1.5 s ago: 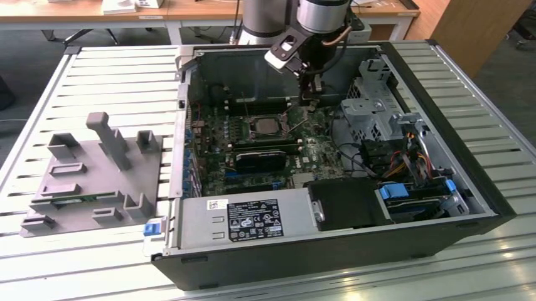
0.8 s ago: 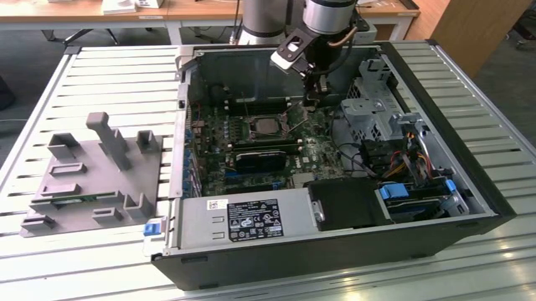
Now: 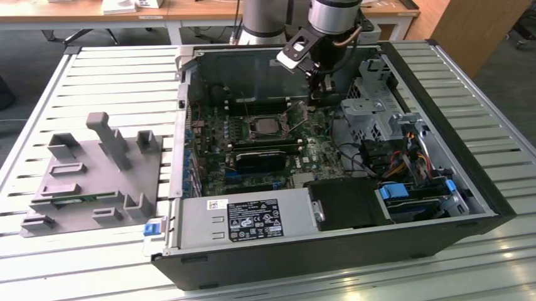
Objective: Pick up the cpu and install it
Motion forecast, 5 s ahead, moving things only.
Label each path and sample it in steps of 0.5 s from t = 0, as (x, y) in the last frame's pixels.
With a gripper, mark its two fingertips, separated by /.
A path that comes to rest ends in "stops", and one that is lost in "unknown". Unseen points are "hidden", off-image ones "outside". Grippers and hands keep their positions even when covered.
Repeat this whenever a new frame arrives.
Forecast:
gripper: (312, 110)/(312, 110) (314, 111)/(314, 111) (313, 114)/(313, 113) (312, 115)/(312, 114) (309, 115)/(309, 115) (306, 115)/(306, 115) (305, 115)/(305, 115) (302, 116)/(302, 116) (299, 117)/(299, 117) (296, 117)/(296, 117) (294, 117)/(294, 117)

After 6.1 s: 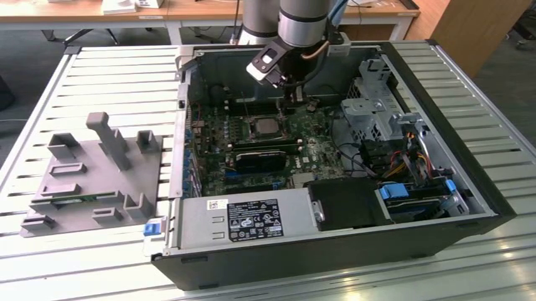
metal CPU socket retention plate: (281, 115) (279, 115) (278, 116) (276, 116) (273, 118) (271, 120) (270, 121) (268, 123) stops
gripper: (289, 120)/(289, 119) (286, 121)/(286, 120) (282, 122)/(282, 121) (279, 122)/(279, 122) (275, 124)/(275, 124) (271, 126)/(271, 126) (267, 127)/(267, 127) (263, 128)/(263, 128) (260, 130)/(260, 130) stops

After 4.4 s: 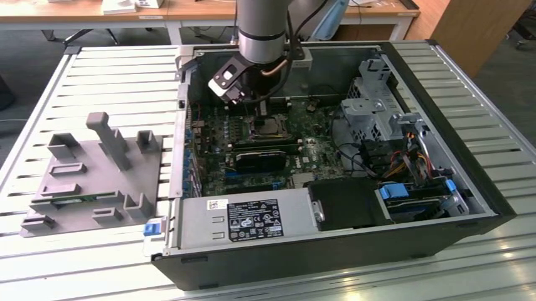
gripper: (259, 131)/(259, 131) (259, 133)/(259, 132) (259, 133)/(259, 133) (259, 133)/(259, 133) (259, 132)/(259, 132) (259, 131)/(259, 131) (261, 131)/(261, 131) (264, 131)/(264, 130) (267, 130)/(267, 130) stops

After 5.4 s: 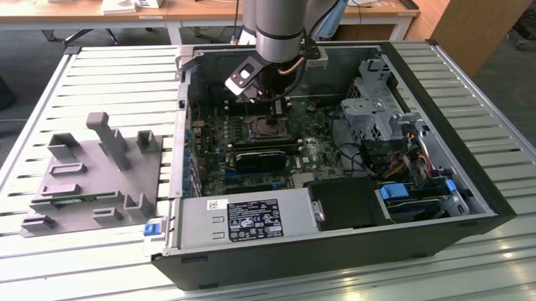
gripper: (272, 130)/(272, 130) (272, 129)/(272, 129) (272, 128)/(272, 128) (272, 127)/(272, 126) (273, 126)/(272, 126) (273, 124)/(273, 124) (273, 119)/(273, 119) (274, 112)/(273, 112) stops

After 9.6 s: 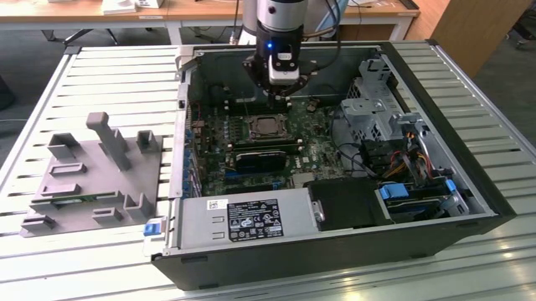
gripper: (273, 112)/(272, 112) (272, 112)/(272, 112) (272, 113)/(272, 112) (272, 113)/(272, 113) (272, 113)/(272, 113) (272, 113)/(272, 113) (272, 113)/(272, 113) (270, 114)/(270, 114) (263, 114)/(263, 114) (259, 115)/(259, 115) (255, 115)/(255, 115)

